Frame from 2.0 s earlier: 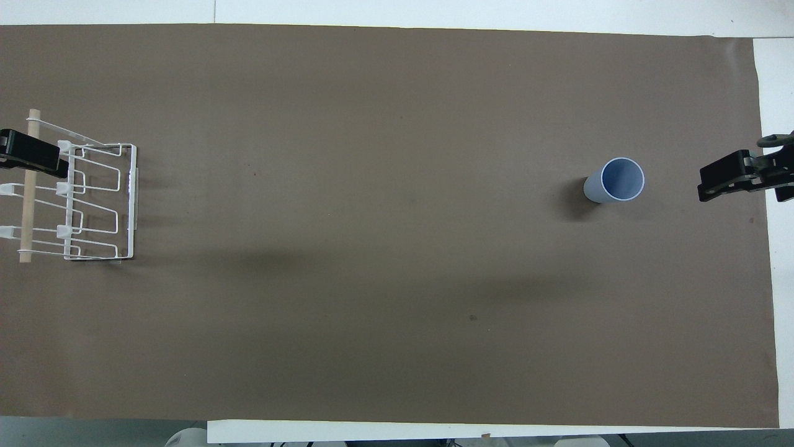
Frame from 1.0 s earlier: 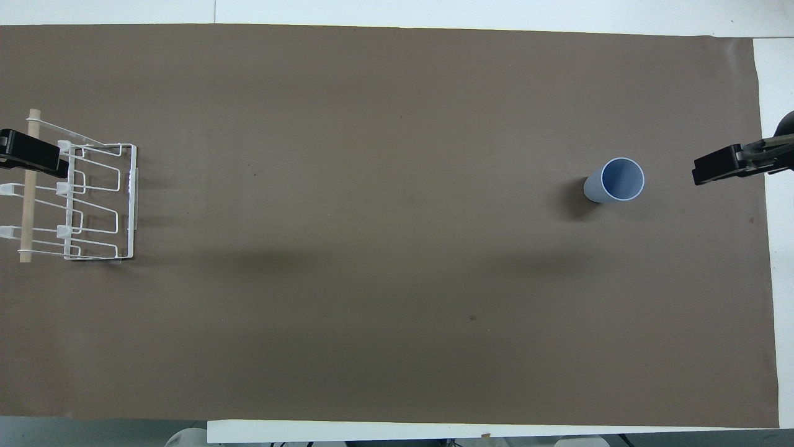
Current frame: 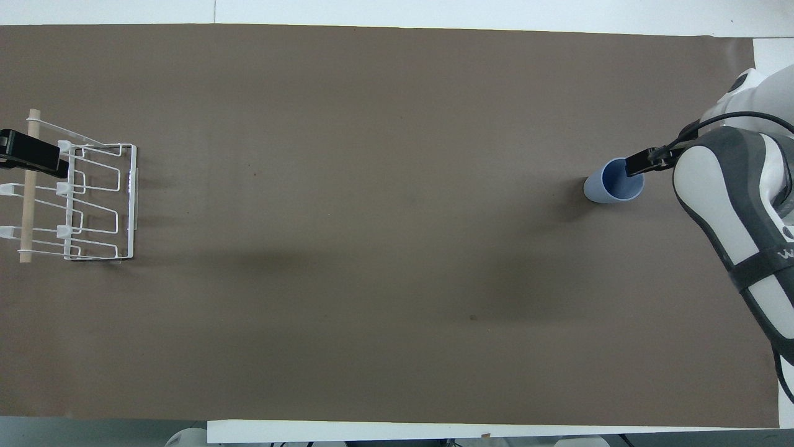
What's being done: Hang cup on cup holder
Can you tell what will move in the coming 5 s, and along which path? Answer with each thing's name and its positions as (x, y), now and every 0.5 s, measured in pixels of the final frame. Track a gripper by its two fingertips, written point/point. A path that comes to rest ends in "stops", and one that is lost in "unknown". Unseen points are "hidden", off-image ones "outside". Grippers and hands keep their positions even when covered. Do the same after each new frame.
blue cup: (614, 181) (614, 181) (614, 182) (598, 181) (545, 170) (456, 172) (349, 173) (295, 189) (272, 206) stops
robot's left gripper: (57, 169)/outside (57, 169)/outside (57, 169)/outside (49, 176)/outside (73, 178)/(6, 201) (142, 180)/(100, 235) (197, 168)/(181, 233) (198, 151)/(194, 219) (250, 160)/(250, 223) (263, 179)/(262, 238) (266, 186)/(264, 234)
robot's right gripper: (674, 161)/(628, 168) (659, 171)/(620, 181) (644, 177)/(624, 182) (630, 180)/(627, 180) (588, 164)/(586, 165) (458, 180)/(456, 180) (368, 175)/(366, 174) (298, 212)/(296, 210) (289, 221)/(287, 220) stops

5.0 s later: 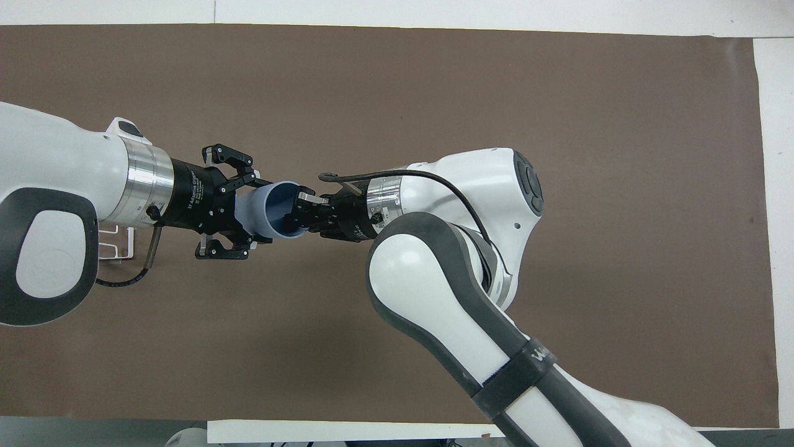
blue cup: (268, 210) (270, 210) (213, 198) (129, 184) (61, 139) (21, 115) (20, 117) (30, 128) (76, 151) (88, 158) (88, 158)
robot's left gripper: (266, 186)/(264, 234) (267, 186)/(264, 234) (210, 168)/(204, 215) (117, 172)/(93, 213) (80, 133)/(46, 164) (40, 96)/(14, 133) (26, 105)/(8, 145) (37, 114)/(22, 155) (42, 110)/(25, 160) (63, 117)/(46, 166) (38, 123)/outside
robot's right gripper: (290, 221)/(287, 220) (301, 213)/(284, 203) (416, 148)/(379, 115) (574, 149)/(525, 137) (791, 158)/(714, 158) (754, 186)/(681, 188) (759, 205)/(686, 203) (768, 209)/(696, 204) stops

